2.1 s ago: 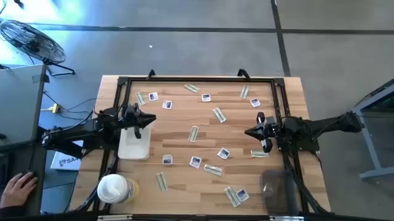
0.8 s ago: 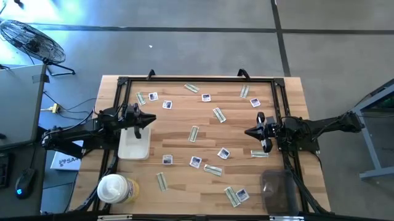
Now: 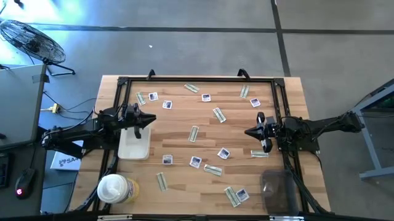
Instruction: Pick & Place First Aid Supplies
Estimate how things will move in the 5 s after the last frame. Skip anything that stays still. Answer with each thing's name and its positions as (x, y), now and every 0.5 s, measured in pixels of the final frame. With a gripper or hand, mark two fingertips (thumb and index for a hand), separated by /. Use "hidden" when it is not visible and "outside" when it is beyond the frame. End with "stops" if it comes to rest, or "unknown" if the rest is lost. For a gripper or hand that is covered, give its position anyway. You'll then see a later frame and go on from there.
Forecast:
robot's right gripper: (244, 132)/(244, 132) (244, 130)/(244, 130) (247, 114)/(247, 114) (250, 110)/(250, 110) (243, 111)/(243, 111) (233, 126)/(233, 126) (245, 153)/(248, 151) (249, 158)/(253, 156) (250, 155)/(255, 154) (249, 156)/(253, 155) (245, 160)/(249, 159)

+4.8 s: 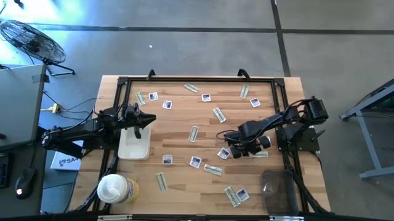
adhesive bandage strip: (259, 153) (249, 154) hidden hidden hidden hidden hidden hidden hidden (277, 189) (277, 189)
robot's right gripper: (248, 157)/(252, 156) (243, 160)/(246, 159) (244, 158)/(244, 158) (244, 157)/(244, 157) (248, 176)/(248, 176) (268, 194)/(268, 194) (274, 195)/(274, 195) (273, 200)/(277, 198) (236, 198)/(240, 197) (221, 194)/(225, 192) (223, 193)/(227, 192)

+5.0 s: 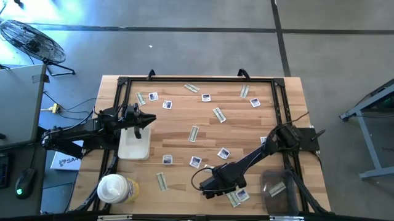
adhesive bandage strip: (232, 196) (231, 198) (231, 196) hidden hidden hidden (276, 185) stops
adhesive bandage strip: (213, 170) (213, 170) (213, 170) (213, 170) (213, 170) (213, 170) (213, 170) hidden hidden hidden (220, 158)
hand on the right: outside outside outside outside outside outside (347, 130)/(340, 134) (331, 102)/(328, 107) (303, 79)/(302, 84) (280, 18)/(278, 23) outside
robot's right gripper: (223, 193)/(227, 192) (224, 193)/(228, 192) (226, 193)/(226, 192) (234, 185)/(234, 185) (269, 180)/(270, 180) (278, 180)/(278, 180) (259, 181)/(264, 180) (200, 170)/(203, 168) (201, 175)/(202, 171) (204, 173)/(206, 170) (204, 168)/(206, 164)

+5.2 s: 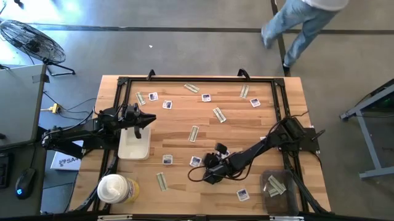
adhesive bandage strip: (220, 158) (220, 158) hidden hidden hidden hidden hidden (272, 183) stops
robot's right gripper: (205, 161)/(206, 159) (206, 159)/(206, 159) (215, 160)/(215, 160) (263, 180)/(263, 180) (272, 178)/(272, 178) (271, 179)/(273, 177) (251, 169)/(252, 168) (198, 147)/(198, 147) (184, 147)/(185, 143) (191, 143)/(192, 140) (193, 140)/(193, 138)

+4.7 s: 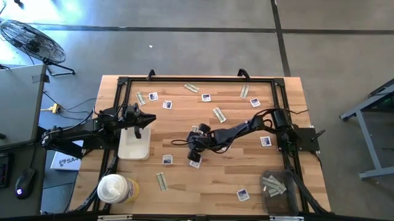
adhesive bandage strip: (193, 134) (200, 131) (204, 132) (210, 136) hidden hidden hidden (251, 190) stops
robot's right gripper: (191, 143)/(193, 140) (193, 139)/(193, 139) (189, 138)/(189, 138) (192, 142)/(192, 142) (207, 146)/(207, 146) (233, 154)/(233, 154) (256, 175)/(256, 175) (258, 181)/(258, 181) (243, 184)/(246, 182) stops

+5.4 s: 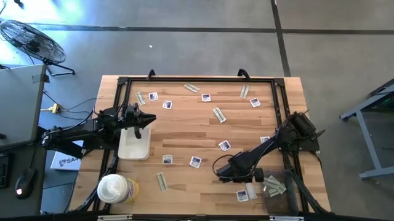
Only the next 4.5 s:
adhesive bandage strip: (251, 190) (251, 190) (251, 190) (250, 190) (250, 190) (247, 187) (242, 184) stops
robot's right gripper: (242, 182)/(245, 182) (246, 183)/(249, 183) (245, 182)/(248, 182) (245, 183)/(248, 184) (246, 182)/(246, 182) (242, 178)/(242, 178) (252, 180)/(252, 180) (234, 185)/(236, 184) (231, 182)/(232, 181) (239, 176)/(241, 174)

